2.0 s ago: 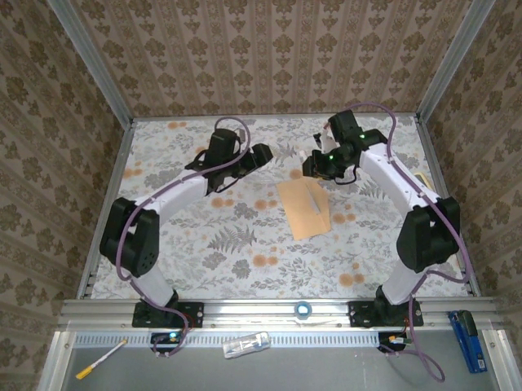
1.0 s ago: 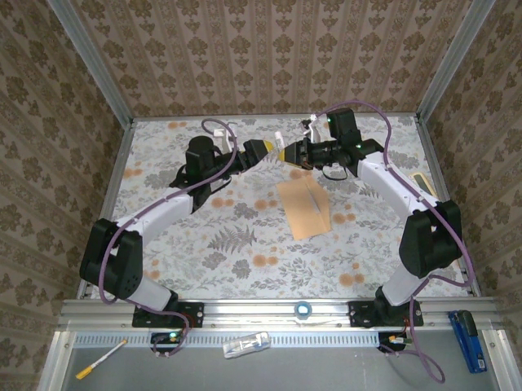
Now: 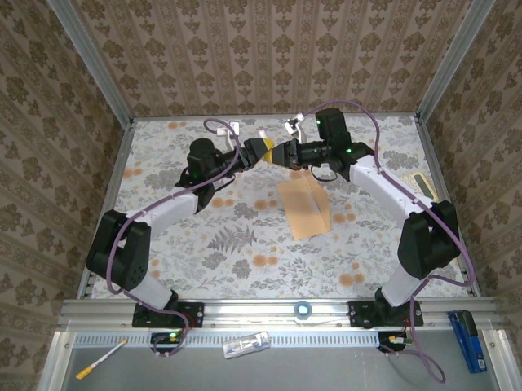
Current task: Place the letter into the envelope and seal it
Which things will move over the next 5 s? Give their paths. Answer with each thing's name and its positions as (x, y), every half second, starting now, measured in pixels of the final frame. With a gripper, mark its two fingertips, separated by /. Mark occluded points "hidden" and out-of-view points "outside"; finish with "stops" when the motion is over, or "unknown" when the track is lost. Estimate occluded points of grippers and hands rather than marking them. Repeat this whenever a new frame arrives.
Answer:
white glue stick: (266, 144) (264, 145) (263, 145) (256, 150) (266, 175) (277, 193) (282, 200) (283, 202) stops
robot's left gripper: (268, 150)/(272, 144) (270, 146)/(272, 144) (270, 146)/(271, 144) (259, 146)/(261, 144) (270, 174)/(273, 172) (281, 199)/(285, 196) (285, 196)/(289, 193) (285, 202)/(289, 200) (286, 205)/(290, 202) stops
robot's right gripper: (266, 159)/(268, 160) (264, 161)/(267, 162) (263, 162)/(268, 164) (282, 160)/(288, 163) (321, 168)/(323, 170) (333, 185)/(334, 186) (333, 196)/(333, 196) (332, 198)/(332, 198) (329, 199)/(330, 199) (326, 197)/(326, 197) (315, 194)/(315, 194)

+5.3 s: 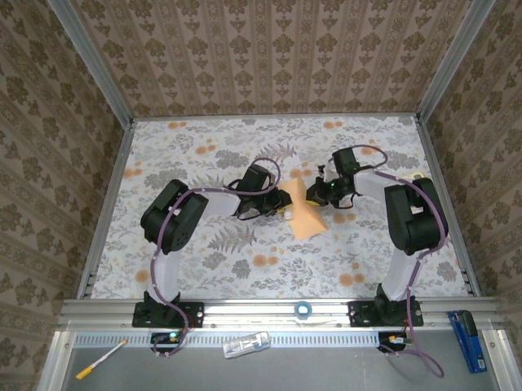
robot's right gripper: (305, 200)/(306, 200) (302, 209)/(302, 209) (302, 208)/(302, 208) (301, 200)/(301, 200) (299, 199)/(300, 200) (302, 206)/(303, 206) (302, 209)/(303, 209) (305, 216)/(305, 216) (304, 212)/(305, 212) (297, 191)/(297, 191) (298, 192)/(298, 192)

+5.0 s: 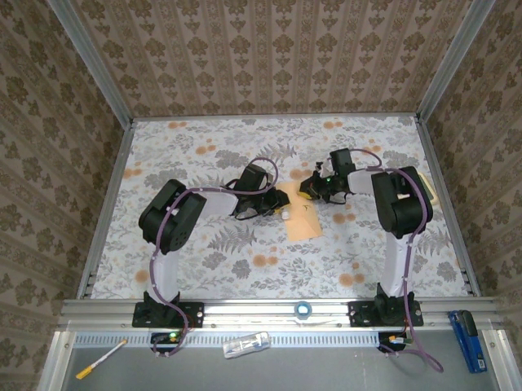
white glue stick: (281, 205) (281, 205) (281, 205) (281, 205) (281, 205) (281, 205) (281, 205) (281, 205) (280, 198) (278, 192) (277, 178)
robot's left gripper: (284, 207)/(288, 204) (284, 207)/(288, 204) (284, 207)/(288, 204) (284, 207)/(289, 204) (284, 207)/(289, 204) (284, 207)/(288, 204) (284, 207)/(289, 204) (284, 207)/(288, 204) (284, 197)/(288, 195) (283, 192)/(287, 191) (278, 178)/(282, 178)
robot's right gripper: (298, 192)/(298, 192) (302, 203)/(302, 204) (303, 205)/(303, 205) (304, 206)/(304, 207) (304, 219)/(304, 220) (303, 219)/(304, 220) (304, 219)/(304, 219) (304, 203)/(305, 204) (312, 191)/(314, 193) (317, 183)/(320, 187) (311, 174)/(324, 187)

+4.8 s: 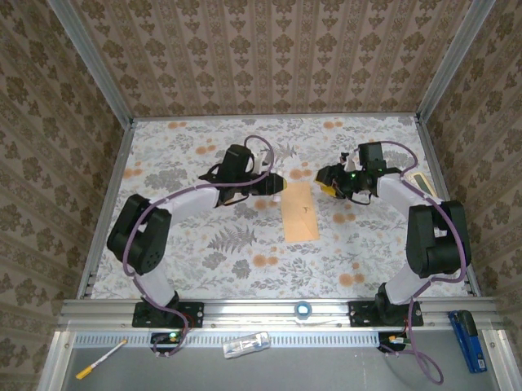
white glue stick: (277, 187) (277, 163) (277, 146) (278, 141) (277, 139) (275, 138) (275, 144) (275, 150) (276, 147) (276, 143) (277, 138)
robot's left gripper: (281, 186)/(285, 185) (279, 160)/(282, 159) (282, 143)/(284, 142) (283, 140)/(284, 138) (282, 138)/(283, 136) (280, 138)/(281, 136) (278, 147)/(281, 144) (277, 152)/(281, 149) (281, 148)/(284, 145) (282, 136)/(284, 134) (283, 134)/(284, 132)
robot's right gripper: (315, 180)/(322, 187) (306, 160)/(314, 171) (287, 157)/(291, 161) (279, 156)/(281, 159) (277, 155)/(279, 157) (275, 155)/(278, 156) (275, 162)/(279, 163) (274, 167)/(280, 167) (291, 154)/(298, 160) (294, 153)/(296, 158) (283, 152)/(284, 156)

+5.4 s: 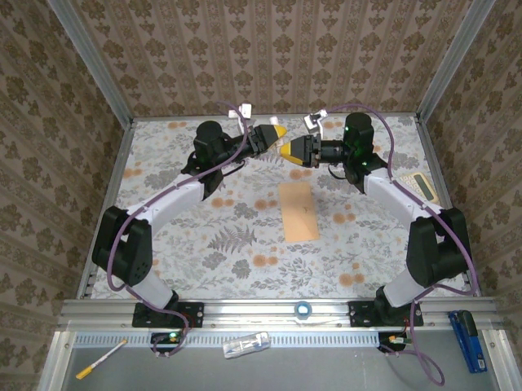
white glue stick: (277, 134) (276, 136) (275, 137) (273, 144) (272, 150) (276, 150) (278, 140) (278, 131) (277, 130) stops
robot's left gripper: (283, 133)/(284, 131) (282, 132)/(283, 130) (280, 136)/(282, 134) (276, 142)/(280, 140) (271, 152)/(276, 149) (272, 153)/(276, 150) (278, 142)/(281, 139) (284, 128)/(285, 126) (284, 129)/(285, 126) (282, 130)/(283, 128) (279, 129)/(280, 127)
robot's right gripper: (281, 150)/(281, 153) (280, 149)/(281, 151) (278, 152)/(280, 154) (274, 158)/(278, 159) (270, 167)/(275, 166) (271, 168)/(279, 167) (299, 148)/(304, 156) (291, 144)/(292, 149) (282, 142)/(282, 145) (281, 142)/(282, 145) (278, 145)/(278, 149)

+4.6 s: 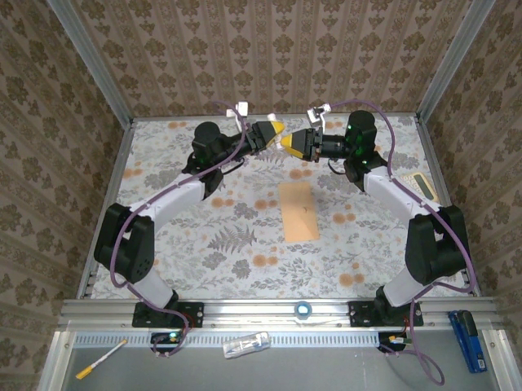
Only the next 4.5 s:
white glue stick: (276, 131) (273, 132) (270, 133) (268, 134) (266, 147) (263, 152) (266, 151) (271, 140) (271, 132) (272, 131)
robot's left gripper: (281, 129)/(282, 127) (279, 129)/(280, 127) (277, 131)/(278, 129) (272, 135)/(275, 132) (265, 150)/(270, 148) (263, 154)/(268, 151) (270, 152)/(274, 149) (274, 142)/(277, 139) (278, 127)/(279, 125) (278, 128)/(279, 126)
robot's right gripper: (281, 142)/(282, 146) (278, 146)/(278, 149) (275, 148)/(276, 150) (269, 152)/(272, 152) (263, 166)/(267, 166) (261, 170)/(267, 168) (261, 174)/(272, 171) (270, 160)/(278, 165) (278, 151)/(280, 157) (281, 147)/(282, 150)

